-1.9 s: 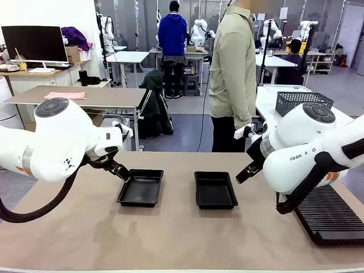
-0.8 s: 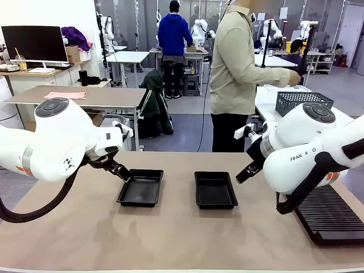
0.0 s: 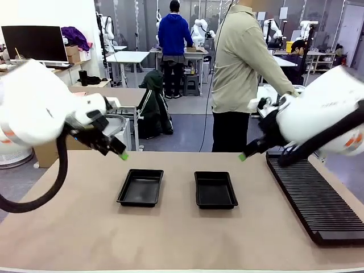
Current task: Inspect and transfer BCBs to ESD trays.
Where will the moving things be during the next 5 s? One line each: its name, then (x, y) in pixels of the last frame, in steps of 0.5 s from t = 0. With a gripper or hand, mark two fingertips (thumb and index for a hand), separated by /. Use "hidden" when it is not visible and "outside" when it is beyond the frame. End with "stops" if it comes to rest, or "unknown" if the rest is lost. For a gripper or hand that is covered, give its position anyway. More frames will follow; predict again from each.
green circuit board: hidden hidden hidden (308, 89) (298, 76) (290, 75) (289, 73) (291, 73) (291, 73) (292, 73) (293, 75)
hand on the left: (302, 104)/(305, 108) (304, 103)/(308, 107) (310, 100)/(315, 100) (312, 87)/(318, 85) (302, 71)/(306, 71) (292, 72)/(296, 76) (291, 70)/(295, 74) (291, 70)/(295, 72) (279, 79)/(281, 82) (275, 82)/(276, 85) (286, 72)/(288, 76)
hand on the right: outside outside outside outside outside (287, 71)/(292, 69) (287, 70)/(292, 68) (288, 70)/(298, 65) (286, 73)/(298, 65) (284, 75)/(299, 66) (287, 74)/(298, 70)
robot's left gripper: (126, 159)/(108, 154) (117, 130)/(106, 140) (101, 121)/(99, 141) (93, 113)/(98, 138) (94, 117)/(100, 142) (92, 118)/(99, 142) (92, 118)/(99, 142) (88, 116)/(95, 141) (86, 117)/(94, 141) (74, 117)/(81, 142) (67, 117)/(74, 142)
robot's right gripper: (259, 152)/(241, 158) (277, 142)/(265, 136) (286, 141)/(281, 123) (281, 145)/(286, 121) (278, 150)/(284, 124) (279, 150)/(285, 125) (279, 150)/(285, 125) (292, 149)/(298, 123) (308, 146)/(316, 120) (315, 149)/(323, 122) (319, 153)/(326, 125)

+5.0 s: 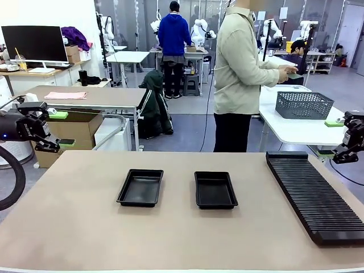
green circuit board: (293, 75) (295, 75) (294, 76) (294, 76) (294, 78) (296, 85) (297, 83) (301, 73) (299, 71) (295, 72) (290, 72)
hand on the left: (286, 72)/(288, 76) (290, 73)/(291, 77) (295, 75)/(295, 78) (296, 75)/(296, 79) (297, 77)/(297, 80) (298, 83)/(302, 83) (298, 81)/(302, 82) (300, 70)/(300, 77) (299, 69)/(297, 76) (298, 71)/(295, 76) (296, 72)/(293, 76)
hand on the right: (287, 74)/(298, 70) (288, 73)/(295, 72) (286, 73)/(292, 72) (286, 74)/(291, 73) (286, 74)/(291, 73) outside outside outside outside outside (284, 71)/(296, 67)
robot's left gripper: (67, 117)/(74, 142) (60, 117)/(67, 142) (50, 120)/(58, 145) (37, 123)/(46, 148) (32, 122)/(42, 148) stops

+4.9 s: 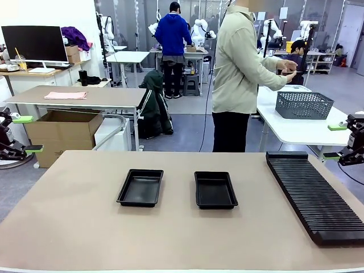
green circuit board: (291, 72) (286, 73) (288, 73) (289, 74) (289, 76) (288, 73) (282, 76) (290, 86) (302, 112) (308, 153) (306, 173)
hand on the left: (296, 72)/(293, 76) (293, 72)/(290, 76) (284, 77)/(284, 81) (283, 79)/(283, 82) (285, 79)/(283, 82) (284, 76)/(282, 80) (241, 116)/(238, 120) (207, 131)/(205, 135) (187, 136)/(185, 141) (189, 137)/(186, 143) (193, 138)/(189, 145)
hand on the right: (285, 71)/(296, 66) (279, 71)/(295, 70) (282, 73)/(297, 71) (285, 73)/(297, 72) (287, 72)/(296, 74) (289, 69)/(296, 71) (282, 72)/(289, 76) (290, 80)/(297, 84) (304, 104)/(310, 106) (311, 145)/(318, 147) (308, 166)/(314, 168)

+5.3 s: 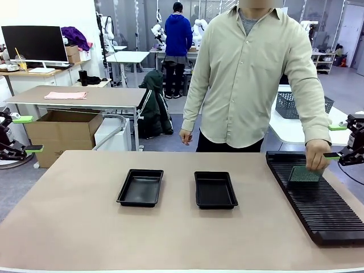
hand on the left: (192, 138)/(188, 145) (191, 138)/(188, 145) (186, 142)/(184, 148) (185, 147)/(183, 152) (199, 147)/(197, 152) (221, 142)/(218, 147) (242, 136)/(239, 141) (257, 131)/(253, 136) (275, 114)/(272, 119) (297, 88)/(296, 93) (302, 100)/(305, 104)
hand on the right: (308, 168)/(315, 169) (299, 150)/(305, 154) (274, 130)/(278, 136) (251, 129)/(252, 134) (249, 125)/(250, 130) outside outside outside outside outside outside
robot's right gripper: (324, 156)/(329, 130) (324, 156)/(329, 130) (324, 156)/(329, 130) (333, 147)/(337, 122) (359, 123)/(360, 104) (363, 115)/(363, 111) (356, 114)/outside (344, 109)/(360, 124) (336, 117)/(353, 132) (336, 118)/(353, 133) (336, 120)/(352, 135)

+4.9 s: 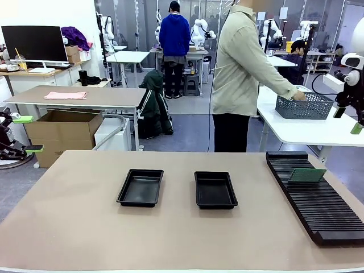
green circuit board: hidden hidden hidden (302, 94) (296, 80) (291, 75) (290, 74) (291, 72) (290, 69) stops
hand on the left: (303, 100)/(305, 103) (300, 104)/(304, 107) (302, 101)/(307, 103) (303, 94)/(309, 91) (296, 80)/(303, 76) (292, 74)/(297, 71) (291, 73)/(296, 70) (291, 72)/(296, 69) (283, 79)/(284, 80) (278, 82)/(277, 86) (279, 82)/(277, 86)
robot's right gripper: (337, 119)/(353, 134) (328, 129)/(342, 144) (319, 142)/(331, 157) (312, 152)/(323, 166) (308, 159)/(319, 174) (307, 162)/(317, 178) (308, 163)/(316, 179) (308, 166)/(314, 178) (310, 171)/(314, 178) (311, 173)/(313, 177) (312, 175)/(312, 175)

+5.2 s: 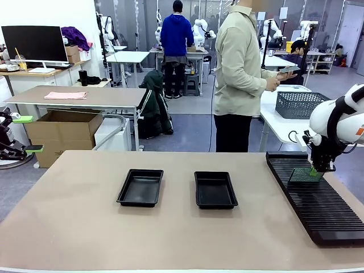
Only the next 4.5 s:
green circuit board: (307, 175) (307, 175) (308, 174) (316, 164) (323, 153) (332, 142) (341, 129) (345, 123) stops
hand on the left: (279, 82)/(278, 86) (284, 77)/(283, 81) (291, 72)/(293, 76) (294, 72)/(296, 76) (297, 71)/(300, 76) (294, 72)/(297, 77) (283, 77)/(283, 81) (279, 78)/(278, 82) (282, 75)/(281, 79) (286, 72)/(286, 76)
hand on the right: (287, 72)/(296, 75) (286, 73)/(296, 75) (285, 73)/(293, 76) (287, 71)/(296, 72) (289, 69)/(298, 68) (289, 69)/(300, 66) (286, 72)/(301, 65) (285, 73)/(301, 65) (285, 73)/(299, 66) (285, 72)/(297, 68)
robot's right gripper: (312, 174)/(312, 174) (312, 174)/(312, 174) (313, 173)/(313, 173) (318, 165)/(318, 165) (326, 153)/(326, 153) (341, 137)/(341, 137) (349, 124)/(350, 125) (354, 120)/(355, 120) stops

